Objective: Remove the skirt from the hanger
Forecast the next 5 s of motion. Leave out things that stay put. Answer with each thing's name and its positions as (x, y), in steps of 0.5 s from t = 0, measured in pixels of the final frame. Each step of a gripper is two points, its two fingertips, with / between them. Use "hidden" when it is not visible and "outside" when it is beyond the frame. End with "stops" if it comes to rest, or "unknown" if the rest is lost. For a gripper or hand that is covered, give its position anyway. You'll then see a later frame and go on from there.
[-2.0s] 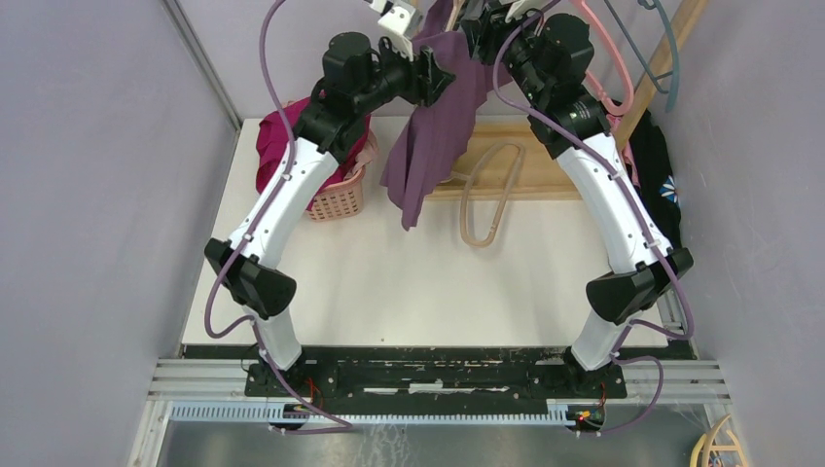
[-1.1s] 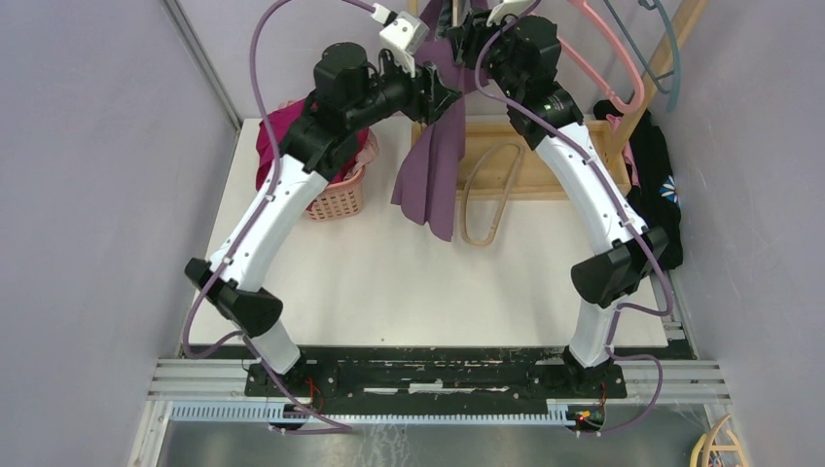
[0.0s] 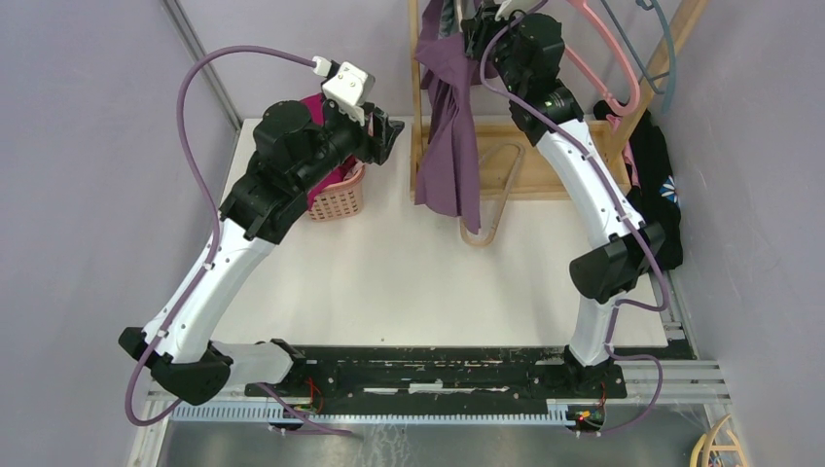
purple pleated skirt: (451, 114) (436, 116) (442, 114) (444, 109) (458, 114) (467, 111) (458, 101) (452, 97) (447, 93) (458, 96) (481, 105)
robot's left gripper: (376, 105)/(403, 122) (372, 118)/(400, 135) (370, 132)/(398, 146) (389, 142)/(413, 155) (441, 142)/(461, 155) (447, 155)/(466, 169) (427, 146)/(449, 161) (416, 150)/(439, 165) (414, 158)/(436, 173) (407, 158)/(430, 172) (405, 161)/(428, 175)
robot's right gripper: (465, 22)/(480, 20) (459, 36)/(475, 35) (471, 51)/(489, 49) (486, 62)/(506, 59) (456, 45)/(477, 43) (452, 45)/(477, 41) (471, 48)/(496, 46) (465, 53)/(466, 53) (465, 47)/(468, 46) (475, 27)/(478, 26) (494, 37)/(497, 36)

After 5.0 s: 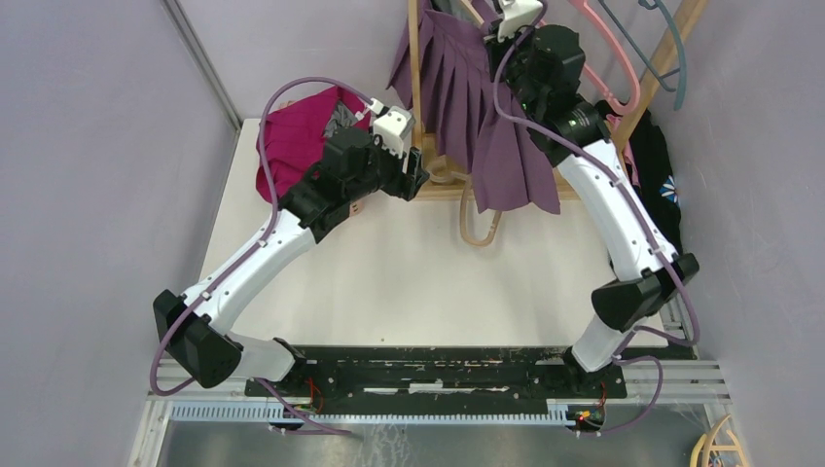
purple pleated skirt: (480, 103) (500, 126) (507, 175) (512, 224) (507, 232) (505, 232) (503, 236) (500, 239) (519, 248) (514, 246) (492, 245)
light wooden hanger: (469, 8) (490, 18) (487, 73) (483, 128) (470, 137) (462, 138) (455, 141) (447, 144) (449, 146) (456, 140) (458, 147)
robot's left gripper: (405, 161)/(428, 175) (398, 163)/(423, 180) (363, 122)/(401, 151) (347, 60)/(386, 98) (387, 105)/(397, 157) (398, 133)/(404, 172) (377, 119)/(392, 160) (397, 133)/(403, 169) (426, 142)/(419, 173) (442, 155)/(442, 167) (427, 146)/(437, 162)
robot's right gripper: (490, 36)/(493, 35) (518, 62)/(521, 61) (536, 121)/(539, 120) (540, 168)/(542, 167) (527, 174)/(529, 172) (520, 177)/(522, 175) (508, 179)/(510, 176) (509, 178)/(510, 176) (506, 172)/(508, 170) (508, 175)/(509, 173) (509, 164)/(512, 160)

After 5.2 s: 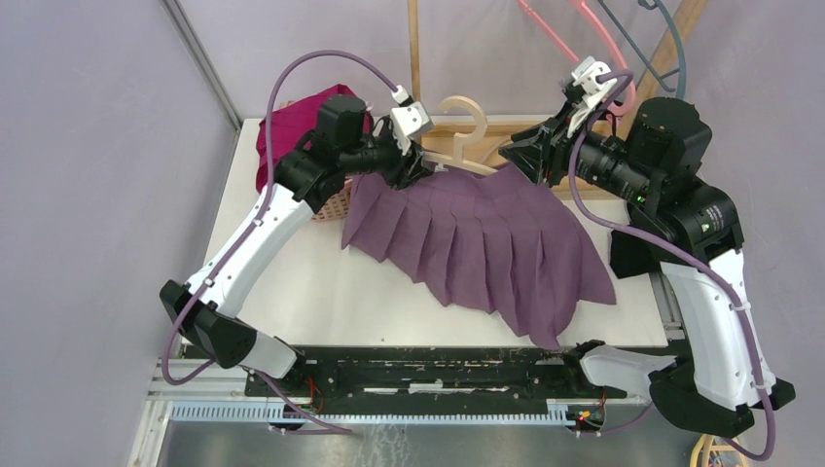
purple pleated skirt: (482, 245) (482, 243) (482, 242) (481, 243) (480, 244) (478, 245) (473, 239) (466, 229) (460, 213) (473, 204) (484, 205)
light wooden hanger: (459, 152) (458, 151) (458, 150) (458, 150) (458, 151) (458, 152) (458, 149) (458, 144) (461, 137) (472, 131) (478, 131)
robot's left gripper: (424, 153)/(433, 171) (423, 149)/(432, 167) (427, 142)/(436, 160) (428, 145)/(436, 163) (425, 148)/(434, 166) (430, 150)/(438, 168) (421, 150)/(430, 167) (425, 142)/(434, 160) (409, 98)/(430, 147) (402, 94)/(435, 125) (410, 82)/(444, 108)
robot's right gripper: (500, 148)/(510, 137) (484, 139)/(494, 128) (460, 157)/(468, 147) (449, 162)/(457, 152) (457, 164)/(458, 163) (466, 167)/(466, 167) (478, 176)/(478, 176) (479, 169)/(479, 168) (485, 155)/(485, 155) (492, 154)/(492, 154) (498, 163)/(498, 163)

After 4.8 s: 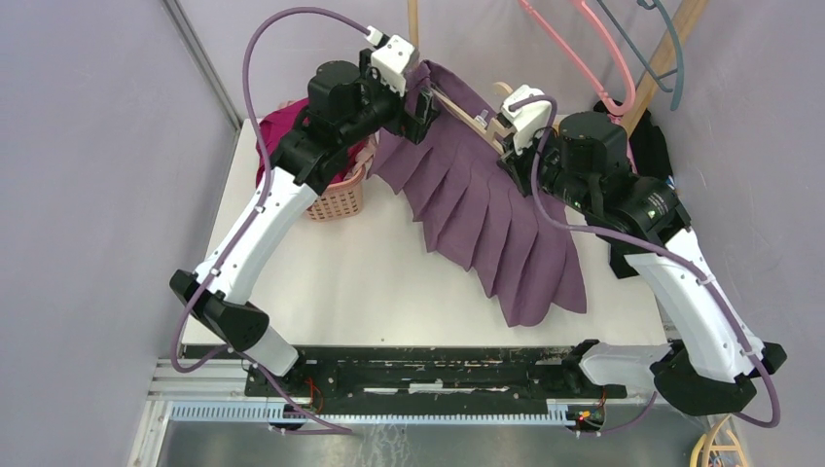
purple pleated skirt: (482, 197) (485, 209) (487, 214) (490, 216) (490, 218) (494, 221) (502, 223) stops
light wooden hanger: (480, 126) (477, 133) (476, 136) (471, 137) (462, 135) (463, 134) (474, 133) (478, 133) stops
robot's left gripper: (404, 86)/(440, 110) (413, 74)/(446, 103) (425, 89)/(455, 111) (421, 104)/(421, 104) (385, 99)/(385, 99) (355, 86)/(355, 86) (338, 97)/(338, 97) (376, 91)/(391, 107) (392, 75)/(411, 84) (381, 100)/(407, 98) (385, 99)/(412, 97)
robot's right gripper: (500, 158)/(500, 158) (496, 167)/(496, 167) (497, 170)/(497, 170) (496, 169)/(496, 169) (482, 157)/(482, 157) (490, 158)/(490, 158) (502, 162)/(502, 162) (502, 157)/(503, 157) stops

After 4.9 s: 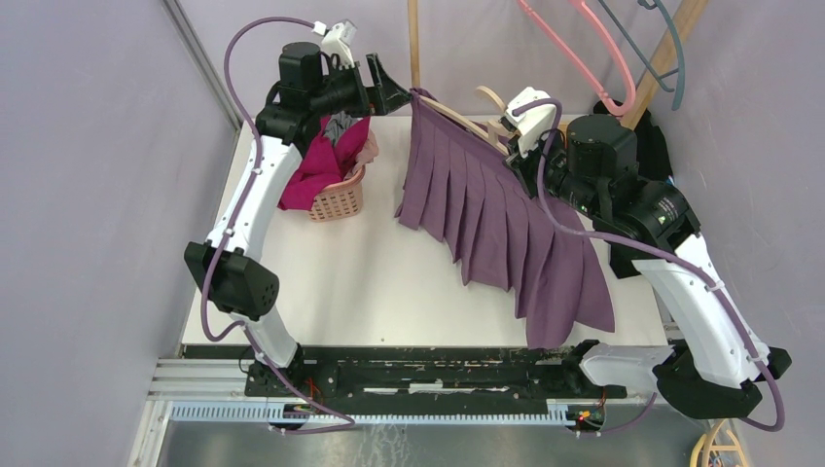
purple pleated skirt: (505, 222) (505, 222) (505, 222) (506, 223) (504, 224) (497, 223) (489, 215) (481, 199) (472, 184) (470, 183) (478, 191)
light wooden hanger: (481, 132) (481, 132) (481, 132) (480, 133) (476, 130) (468, 120) (461, 97) (455, 62) (449, 28) (455, 20) (458, 26)
robot's left gripper: (385, 99)/(411, 97) (385, 93)/(411, 92) (391, 94)/(414, 93) (407, 95)/(422, 94) (415, 96)/(415, 96) (395, 98)/(395, 98) (412, 122)/(412, 122) (438, 120)/(438, 120) (461, 154)/(461, 154) (434, 129)/(448, 139) (426, 136)/(453, 167)
robot's right gripper: (506, 156)/(507, 156) (506, 157)/(506, 157) (505, 157)/(505, 157) (505, 159)/(505, 159) (504, 160)/(504, 160) (496, 152)/(496, 152) (485, 132)/(485, 132) (469, 84)/(469, 84) (457, 51)/(457, 50) (464, 41)/(464, 41) (469, 49)/(469, 49)

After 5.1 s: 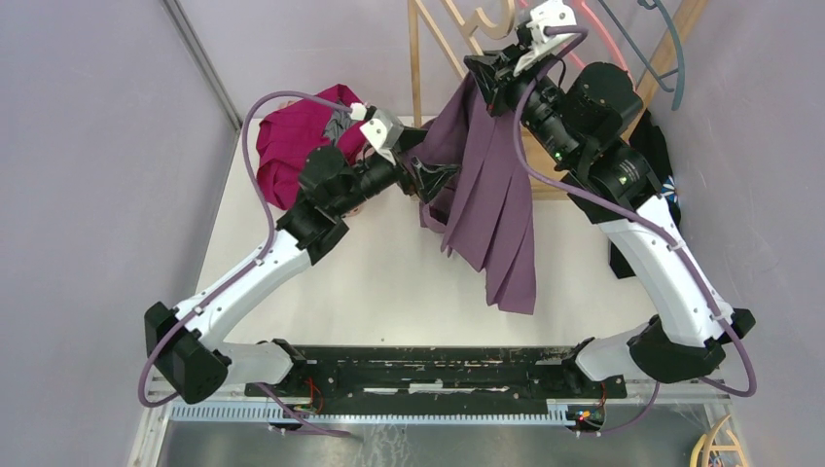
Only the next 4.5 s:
purple pleated skirt: (481, 194) (486, 208) (490, 212) (489, 212) (470, 216) (451, 235) (434, 258) (405, 201) (355, 130) (293, 110)
light wooden hanger: (459, 28) (451, 38) (451, 41) (452, 41) (435, 36) (464, 28) (506, 17) (517, 44) (532, 67) (539, 73)
robot's left gripper: (432, 132)/(459, 163) (425, 108)/(457, 138) (461, 103)/(486, 137) (487, 125)/(487, 125) (480, 161)/(480, 161) (441, 171)/(441, 171) (432, 207)/(432, 207) (414, 98)/(414, 98) (340, 21)/(340, 21) outside
robot's right gripper: (470, 54)/(470, 54) (475, 81)/(475, 80) (476, 83)/(476, 83) (478, 78)/(478, 78) (454, 67)/(455, 67) (425, 60)/(425, 60) outside outside (546, 40)/(546, 40) (541, 47)/(541, 47)

